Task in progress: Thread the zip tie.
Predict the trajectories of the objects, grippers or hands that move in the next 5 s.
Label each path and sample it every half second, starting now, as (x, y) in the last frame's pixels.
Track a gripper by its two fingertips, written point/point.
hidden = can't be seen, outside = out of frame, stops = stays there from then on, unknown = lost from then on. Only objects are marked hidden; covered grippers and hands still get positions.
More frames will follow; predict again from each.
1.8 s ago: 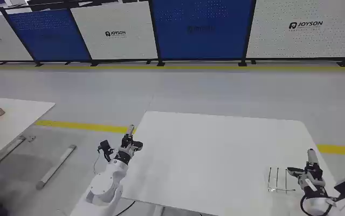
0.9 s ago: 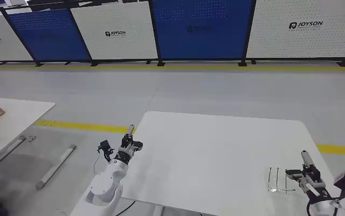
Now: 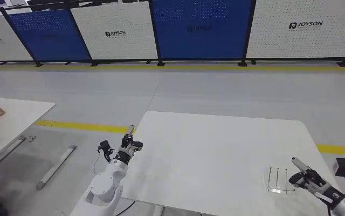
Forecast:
robot's right gripper: (294, 159)/(292, 177) (305, 165)/(307, 181) (295, 168)/(307, 187) (295, 168)/(306, 187) (291, 176)/(309, 199) (288, 176)/(311, 199) (283, 176)/(308, 198) (284, 179)/(306, 197) (291, 186)/(294, 189) (291, 187)/(296, 191) (293, 188)/(294, 189)

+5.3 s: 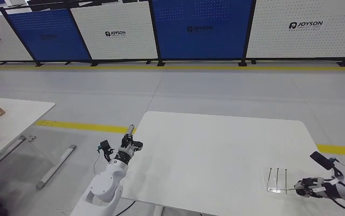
black zip tie: (282, 190) (287, 184) (292, 178) (295, 174) (290, 173) (273, 164) (268, 163) (259, 160) (259, 160) (250, 159) (235, 159)
robot's left gripper: (139, 142)/(132, 124) (139, 142)/(132, 124) (139, 142)/(132, 124) (139, 142)/(132, 124) (139, 142)/(132, 124) (139, 142)/(132, 124) (139, 142)/(132, 124) (139, 142)/(133, 124) (163, 155)/(160, 131) (169, 161)/(164, 135) (197, 179)/(194, 149)
robot's right gripper: (295, 187)/(295, 188) (305, 186)/(305, 186) (304, 185)/(304, 185) (308, 176)/(309, 176) (309, 173)/(309, 173) (283, 167)/(283, 167) (280, 161)/(280, 161) (271, 160)/(272, 160) (271, 160)/(272, 160) (259, 159)/(259, 159) (243, 158)/(243, 158)

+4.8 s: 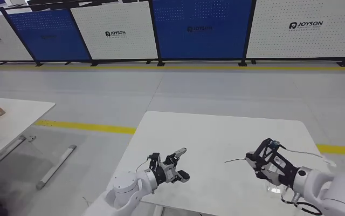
black zip tie: (237, 159) (232, 159) (229, 159) (228, 159) (228, 158) (227, 158) (227, 158) (226, 159) (221, 158) (215, 155) (212, 155)
robot's left gripper: (188, 175)/(186, 147) (198, 179)/(195, 148) (215, 184)/(208, 148) (222, 179)/(213, 141) (224, 175)/(214, 139) (228, 167)/(222, 145) (229, 162)/(225, 151) (228, 158)/(228, 158) (221, 154)/(221, 154) (215, 154)/(215, 154) (214, 152)/(214, 152)
robot's right gripper: (245, 158)/(245, 158) (242, 158)/(242, 158) (232, 158)/(232, 158) (229, 158)/(229, 157) (229, 158)/(229, 157) (229, 158)/(229, 157) (229, 158)/(229, 157) (229, 158)/(229, 158) (228, 172)/(243, 146) (236, 186)/(253, 163) (238, 177)/(247, 164)

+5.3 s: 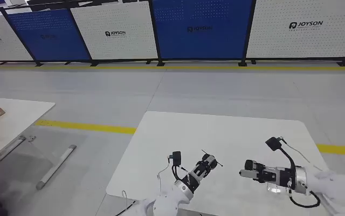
black zip tie: (212, 158) (216, 159) (218, 160) (220, 160) (222, 163) (222, 164) (223, 165) (223, 165) (222, 165) (222, 165) (218, 162)
robot's left gripper: (214, 155)/(214, 155) (218, 156)/(218, 156) (219, 157)/(219, 157) (223, 158)/(223, 158) (223, 159)/(223, 158) (220, 168)/(226, 156) (218, 167)/(224, 154) (225, 161)/(225, 161) (224, 163)/(226, 161) (224, 162)/(224, 162) (216, 156)/(216, 156)
robot's right gripper: (240, 173)/(244, 167) (241, 167)/(237, 170) (237, 164)/(234, 169) (231, 166)/(230, 170) (228, 169)/(228, 169) (232, 171)/(232, 171) (232, 172)/(232, 172) (231, 172)/(231, 172) (231, 172)/(231, 172) (231, 172)/(231, 172) (261, 164)/(250, 170)

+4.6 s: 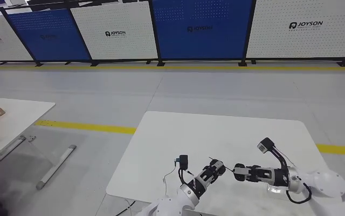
black zip tie: (222, 165) (217, 162) (214, 159) (214, 159) (217, 159) (216, 157) (204, 152) (204, 152) (206, 150) (207, 151) (206, 155)
robot's left gripper: (223, 161)/(223, 160) (216, 156)/(216, 156) (216, 156)/(216, 156) (216, 156)/(216, 156) (217, 153)/(217, 153) (219, 153)/(219, 153) (205, 149)/(205, 149) (205, 149)/(205, 149) (208, 144)/(208, 144) (208, 145)/(208, 145) (208, 153)/(208, 153)
robot's right gripper: (233, 170)/(233, 171) (262, 164)/(251, 170) stops

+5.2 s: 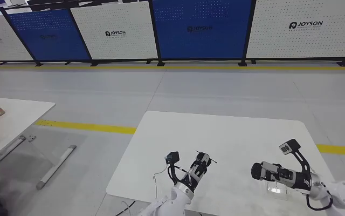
robot's right gripper: (262, 164)/(251, 170) (262, 164)/(251, 170) (262, 164)/(251, 170) (259, 164)/(250, 170) (253, 178)/(264, 176) (256, 170)/(272, 173) (258, 171)/(280, 181) (261, 169)/(290, 180) (261, 172)/(292, 182) (260, 171)/(290, 179) (273, 176)/(286, 180)

